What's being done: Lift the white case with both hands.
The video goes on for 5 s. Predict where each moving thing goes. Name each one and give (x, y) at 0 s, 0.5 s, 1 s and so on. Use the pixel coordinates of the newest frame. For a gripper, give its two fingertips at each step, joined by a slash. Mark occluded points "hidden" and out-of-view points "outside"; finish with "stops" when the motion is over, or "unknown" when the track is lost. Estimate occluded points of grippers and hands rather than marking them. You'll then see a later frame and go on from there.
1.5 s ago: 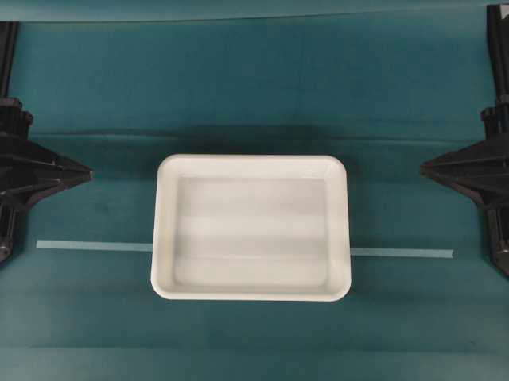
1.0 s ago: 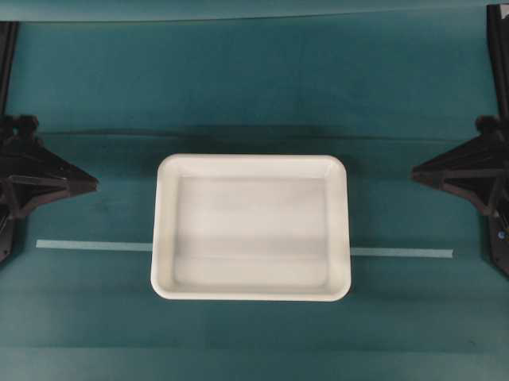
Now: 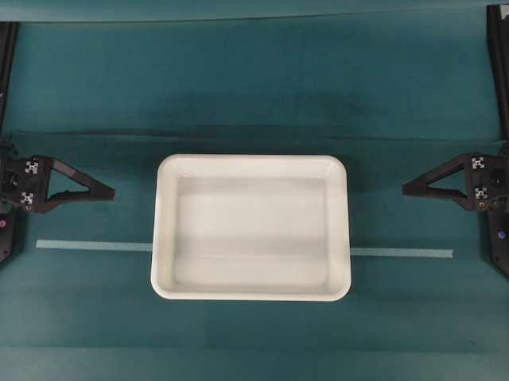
white plastic case: (251, 227) (251, 227) (251, 227) (251, 227) (251, 227) (251, 227) (252, 227) (251, 227) (250, 222) (255, 211) (261, 199)
left gripper: (115, 194)/(113, 196) (122, 202)/(120, 204) (129, 210)/(127, 213) (145, 214)/(142, 218) (164, 217)/(157, 222) (174, 219)/(165, 224) (172, 220)/(166, 224) (168, 220)/(166, 222) (163, 215)/(162, 217) (158, 203)/(158, 205) (155, 189)/(154, 192)
right gripper: (402, 189)/(404, 191) (391, 196)/(393, 198) (379, 202)/(381, 205) (353, 208)/(358, 212) (328, 215)/(337, 221) (322, 216)/(333, 222) (327, 220)/(334, 224) (332, 224)/(335, 227) (336, 219)/(338, 221) (350, 207)/(351, 209) (364, 193)/(366, 196)

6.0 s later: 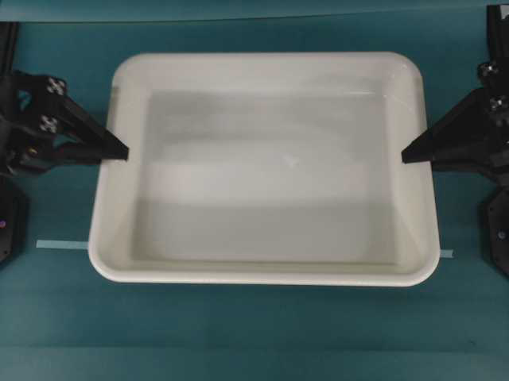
white plastic case: (266, 168) (266, 144) (272, 136) (273, 145) (270, 165) (268, 186) (262, 195) (256, 204) (251, 212) (251, 217) (251, 221)
left gripper: (128, 154)/(126, 158) (109, 119)/(107, 124) (106, 109)/(104, 114) (115, 118)/(114, 122) (134, 138)/(132, 142) (152, 159)/(150, 162) (154, 176)/(153, 179) (156, 193)/(155, 195) (158, 207)/(157, 210) (162, 211)/(161, 214) (166, 216)/(164, 218)
right gripper: (402, 157)/(404, 160) (421, 140)/(423, 144) (437, 130)/(440, 135) (431, 141)/(433, 146) (410, 166)/(412, 170) (390, 191)/(391, 194) (372, 196)/(374, 199) (355, 201)/(357, 204) (341, 206)/(343, 209) (339, 211)/(341, 214) (337, 216)/(339, 218)

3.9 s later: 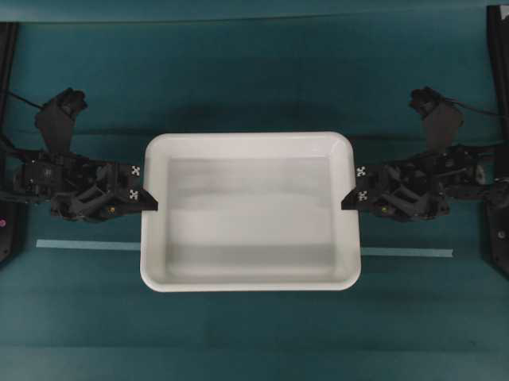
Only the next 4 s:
white plastic case: (251, 211) (251, 216) (251, 220) (251, 225) stops
left gripper: (157, 206)/(157, 209) (161, 211)/(160, 213) (165, 215)/(164, 217) (169, 219)/(167, 221) (169, 219)/(167, 222) (176, 216)/(165, 221) (157, 216)/(148, 213) (135, 205)/(128, 181) (81, 196)/(91, 156)
right gripper: (341, 205)/(344, 208) (339, 210)/(341, 213) (337, 215)/(339, 217) (335, 220)/(337, 222) (334, 221)/(338, 223) (341, 221)/(348, 222) (344, 199)/(352, 199) (342, 180)/(352, 155) (382, 175)/(381, 136)

